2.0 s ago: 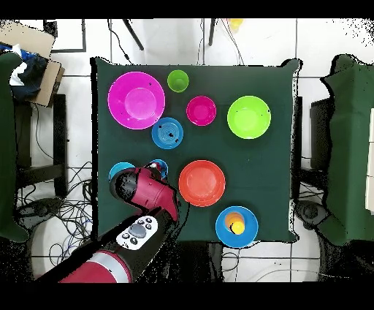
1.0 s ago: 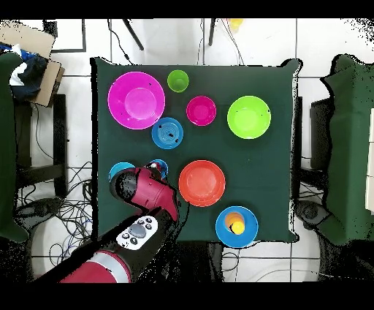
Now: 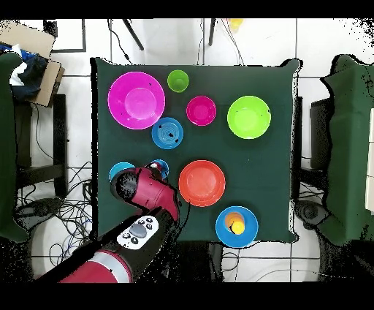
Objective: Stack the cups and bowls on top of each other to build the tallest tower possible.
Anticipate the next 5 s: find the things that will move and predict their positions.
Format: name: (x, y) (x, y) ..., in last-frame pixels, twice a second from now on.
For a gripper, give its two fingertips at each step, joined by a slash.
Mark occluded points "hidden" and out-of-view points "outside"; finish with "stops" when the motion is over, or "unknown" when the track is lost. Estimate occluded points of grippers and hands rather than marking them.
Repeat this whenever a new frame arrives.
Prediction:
small blue cup: (160, 169) (161, 169) (161, 169) (161, 169) (162, 169) (162, 170) (165, 163) (166, 163) (169, 165) (171, 167) (165, 175)
gripper: (167, 168)/(171, 179) (168, 169)/(172, 179) (168, 169)/(172, 179) (168, 169)/(172, 179) (168, 169)/(172, 179) (168, 169)/(172, 178) (170, 170)/(170, 170) (171, 170)/(171, 170) (173, 171)/(173, 171) (178, 173)/(178, 173) (174, 178)/(174, 178)

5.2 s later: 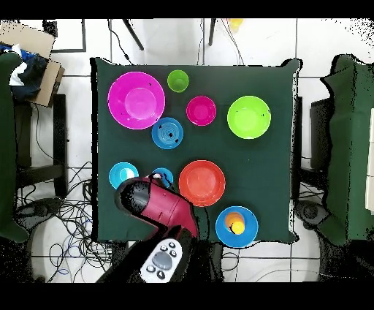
small blue cup: (162, 178) (162, 193) (172, 206) (179, 215) (183, 220) (187, 223) (188, 223) (194, 222) (202, 218) (206, 212) (209, 206)
gripper: (167, 188)/(167, 188) (169, 203)/(169, 203) (181, 217)/(181, 217) (185, 224)/(185, 224) (191, 229)/(191, 229) (194, 230)/(194, 230) (195, 231)/(195, 231) (203, 229)/(203, 229) (212, 224)/(212, 224) (216, 217)/(216, 217) (219, 210)/(219, 210)

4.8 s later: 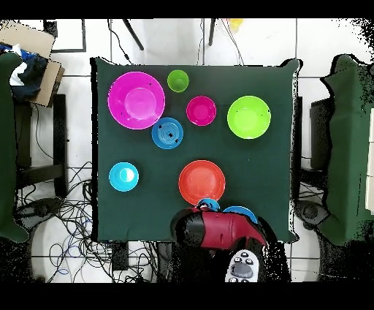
small blue cup: (208, 209) (211, 202) (213, 197) (212, 194) (211, 192) (210, 189) (209, 185) (206, 179) (200, 176) (196, 177) (197, 178)
gripper: (217, 214)/(217, 214) (220, 207)/(220, 207) (222, 201)/(222, 201) (222, 198)/(222, 198) (220, 197)/(220, 197) (220, 194)/(220, 194) (219, 190)/(219, 190) (216, 183)/(216, 183) (209, 181)/(209, 181) (204, 182)/(204, 182) (204, 184)/(204, 184)

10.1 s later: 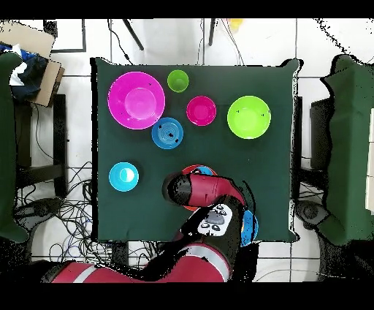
small blue cup: (203, 177) (203, 177) (203, 177) (204, 177) (207, 177) (207, 176) (207, 176) (205, 176) (200, 178) (195, 186) (200, 195)
gripper: (211, 182)/(211, 182) (211, 182)/(211, 182) (211, 182)/(211, 182) (211, 182)/(211, 182) (208, 178)/(214, 186) (208, 177)/(215, 186) (208, 177)/(215, 186) (208, 179)/(214, 188) (199, 185)/(206, 195) (193, 193)/(199, 203) (192, 200)/(199, 209)

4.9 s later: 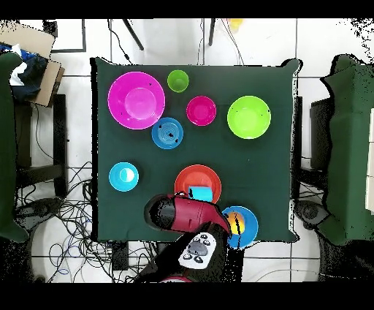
gripper: (192, 199)/(199, 209) (193, 201)/(199, 211) (203, 205)/(209, 215) (220, 214)/(226, 224) (218, 216)/(225, 226) (217, 216)/(224, 226) (218, 214)/(225, 224) (219, 214)/(226, 224) (221, 215)/(228, 225) (224, 217)/(231, 226) (228, 220)/(235, 230)

